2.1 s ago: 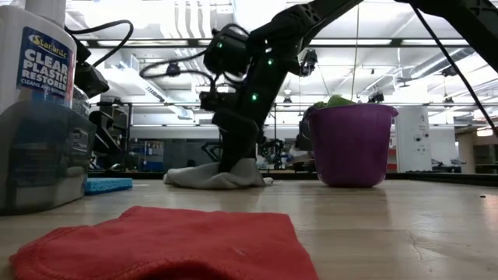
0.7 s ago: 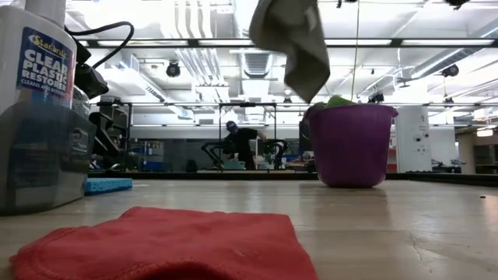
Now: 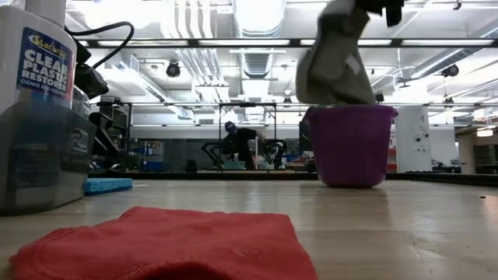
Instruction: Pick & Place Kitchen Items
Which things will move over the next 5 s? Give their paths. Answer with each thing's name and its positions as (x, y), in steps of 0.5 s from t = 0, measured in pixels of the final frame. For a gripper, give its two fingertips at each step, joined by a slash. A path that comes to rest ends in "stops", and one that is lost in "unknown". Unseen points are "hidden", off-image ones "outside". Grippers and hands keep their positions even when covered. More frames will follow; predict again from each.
grey cloth: (336, 59) (342, 93) (336, 106) (325, 117) (321, 117) (326, 110) (327, 111) (327, 110) (328, 112) stops
purple bucket: (351, 145) (351, 145) (344, 146) (335, 149) (327, 148) stops
robot's right gripper: (338, 7)/(338, 7) (347, 71)/(347, 71) (346, 129)/(346, 129) (343, 151)/(343, 151) (334, 130)/(335, 130) (329, 100)/(329, 100) (330, 106)/(333, 107) (328, 99)/(335, 100) (326, 89)/(333, 93) (323, 48)/(331, 59) (301, 13)/(292, 40)

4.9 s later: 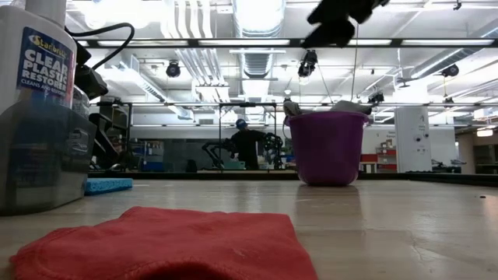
red cloth: (176, 246) (176, 246) (176, 246) (178, 246) (182, 236) (144, 146) hidden hidden hidden (311, 2) (310, 4)
robot's right gripper: (307, 25)/(302, 47) outside (229, 98)/(191, 117) (247, 236)/(206, 206) (256, 240)/(231, 225) (245, 192)/(244, 192) outside outside outside outside (310, 4)/(310, 4)

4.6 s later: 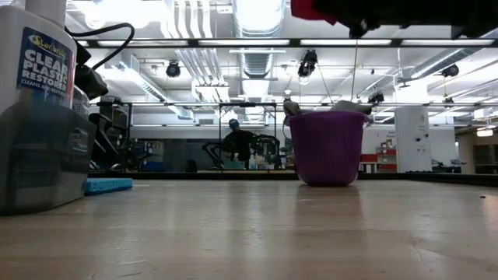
grey cloth: (328, 114) (328, 114) (328, 114) (328, 114) (328, 114) (326, 118) (322, 123) stops
red cloth: (311, 2) (309, 5) (308, 9) (305, 49) (311, 82) (320, 108) hidden hidden hidden hidden hidden
robot's right gripper: (310, 6)/(310, 6) (309, 5)/(309, 5) (307, 11)/(307, 11) (305, 56)/(305, 56) (318, 83)/(318, 83) (332, 113)/(332, 112) (330, 127)/(330, 126) (333, 117)/(337, 111) (310, 46)/(314, 51) outside outside

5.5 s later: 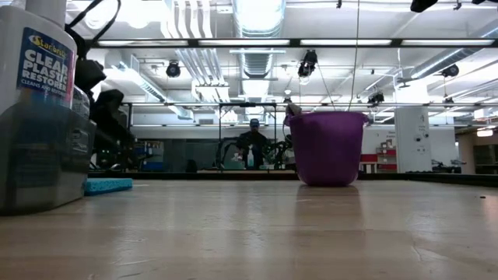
robot's left gripper: (132, 136)/(117, 146) (148, 102)/(140, 93) (147, 103)/(140, 90) (148, 100)/(145, 81) (149, 103)/(150, 82) (151, 106)/(152, 83) (159, 107)/(164, 85) (153, 133)/(160, 115) (133, 158)/(133, 152) (126, 158)/(122, 161) (105, 172)/(102, 175)
robot's right gripper: outside outside outside outside outside (378, 13)/(359, 25) (368, 25)/(355, 27) (369, 43)/(357, 42) (369, 47)/(357, 45) (368, 50)/(356, 48) (367, 51)/(356, 48)

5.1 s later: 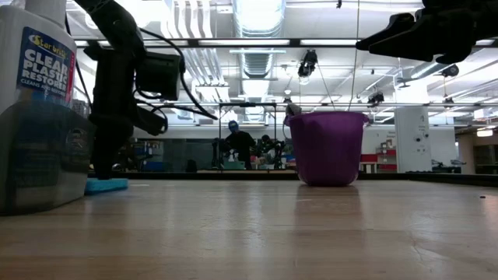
blue sponge: (97, 186) (126, 183) (145, 183) (145, 183) (145, 183) (148, 183) (167, 173) (201, 147) (240, 170) (257, 192) (257, 192)
robot's left gripper: (104, 175)/(102, 179) (152, 165)/(158, 170) (184, 148)/(186, 146) (167, 151)/(169, 147) (152, 163)/(153, 165) (146, 185)/(146, 194) (158, 179)/(158, 179) (193, 142)/(193, 142) (226, 50)/(226, 50) (236, 68)/(236, 67) (268, 24)/(264, 17)
robot's right gripper: (367, 51)/(356, 48) (366, 51)/(355, 48) (365, 53)/(355, 50) (364, 55)/(355, 52) (364, 55)/(355, 52) (363, 56)/(355, 52) (363, 56)/(355, 52) (363, 57)/(355, 53) (372, 43)/(355, 43) (368, 40)/(352, 41) (348, 41)/(329, 48)

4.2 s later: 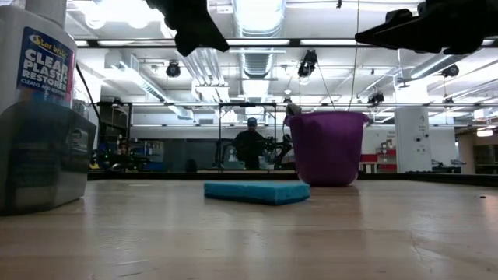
blue sponge: (257, 192) (257, 192) (257, 192) (257, 192) (257, 192) (257, 192) (257, 192) (259, 191) (264, 188) (269, 162) (276, 68)
robot's left gripper: (224, 43)/(224, 43) (245, 65)/(244, 63) outside outside (154, 6)/outside outside (133, 24)/(125, 17) (141, 45)/(135, 39) (142, 48)/(137, 43) stops
robot's right gripper: (371, 40)/(355, 41) (362, 42)/(345, 47) (340, 13)/(319, 25) (344, 11)/(319, 26) (316, 104)/(291, 100) (306, 68)/(280, 68) (328, 104)/(297, 99) (304, 191)/(274, 164) (293, 208)/(273, 187) (295, 194)/(295, 194) outside

